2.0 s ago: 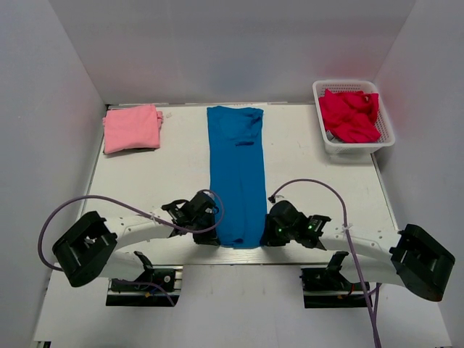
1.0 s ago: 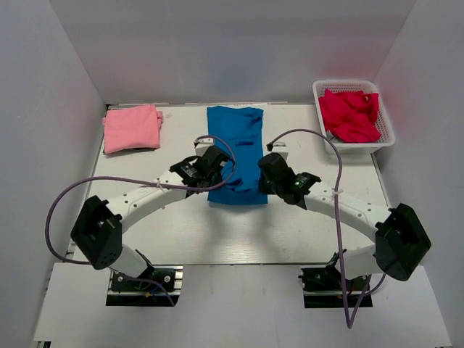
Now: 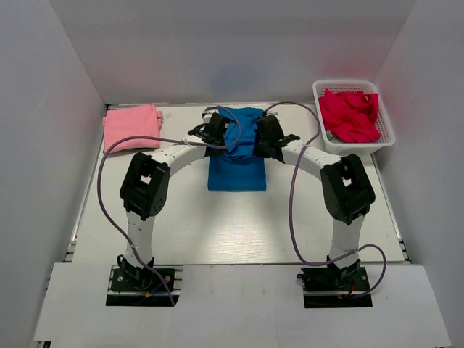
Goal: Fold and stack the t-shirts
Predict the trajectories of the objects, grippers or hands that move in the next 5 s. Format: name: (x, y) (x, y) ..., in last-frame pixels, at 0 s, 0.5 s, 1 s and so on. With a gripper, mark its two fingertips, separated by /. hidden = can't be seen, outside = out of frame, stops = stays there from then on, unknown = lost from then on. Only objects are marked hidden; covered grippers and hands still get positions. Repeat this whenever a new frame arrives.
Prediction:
blue t-shirt: (236, 149) (236, 149) (236, 149) (236, 149) (236, 156) (236, 174) (236, 184) (237, 181) (236, 180) (236, 177) (236, 175)
robot's left gripper: (217, 151)/(217, 151) (194, 120)/(215, 113) (197, 179)/(218, 173) (209, 189)/(219, 186) (215, 190)/(215, 190) (219, 214)/(219, 214) (216, 200)/(216, 200) (211, 171)/(211, 171) (206, 162)/(206, 162) (201, 158)/(214, 152) (202, 153)/(223, 146)
robot's right gripper: (256, 151)/(256, 151) (249, 123)/(267, 128) (256, 182)/(275, 186) (257, 186)/(266, 189) (262, 189)/(262, 189) (269, 213)/(269, 213) (273, 195)/(273, 195) (268, 164)/(268, 164) (264, 154)/(264, 154) (257, 147)/(264, 148) (248, 148)/(265, 151)

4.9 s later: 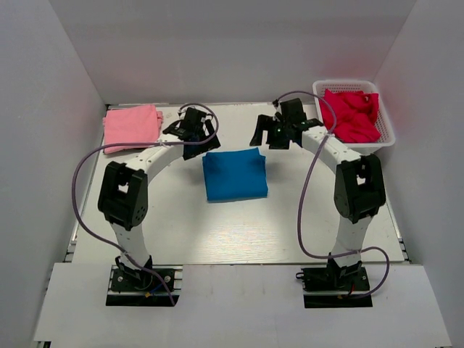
blue t-shirt: (236, 175) (236, 175) (236, 174) (236, 173) (236, 173) (235, 168) (206, 152) (169, 130) (150, 118) (146, 114) (138, 115)
robot's left gripper: (196, 155)/(217, 146) (211, 163)/(230, 156) (209, 161)/(229, 155) (200, 175)/(221, 169) (207, 177)/(219, 173) (217, 164)/(217, 164) (186, 136)/(186, 136) (151, 105)/(151, 105) (137, 97)/(137, 97) (131, 93)/(131, 93) (117, 98)/(117, 98)
robot's right gripper: (251, 144)/(269, 146) (242, 157)/(257, 161) (245, 156)/(259, 159) (262, 159)/(279, 159) (277, 163)/(296, 165) (292, 163)/(314, 166) (293, 167)/(316, 170) (288, 169)/(310, 172) (281, 165)/(302, 168) (274, 167)/(293, 170) (269, 164)/(288, 166)

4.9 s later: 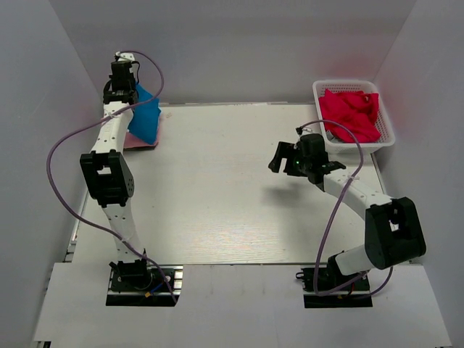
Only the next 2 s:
blue t-shirt: (139, 113) (132, 120) (128, 124) stops
robot's left gripper: (119, 96)/(119, 96) (96, 112)/(119, 110) (103, 100)/(128, 94) (184, 199)/(204, 194) unknown
robot's right gripper: (270, 165)/(289, 167) (268, 161)/(287, 164) (274, 163)/(294, 166) (280, 194)/(299, 195) unknown

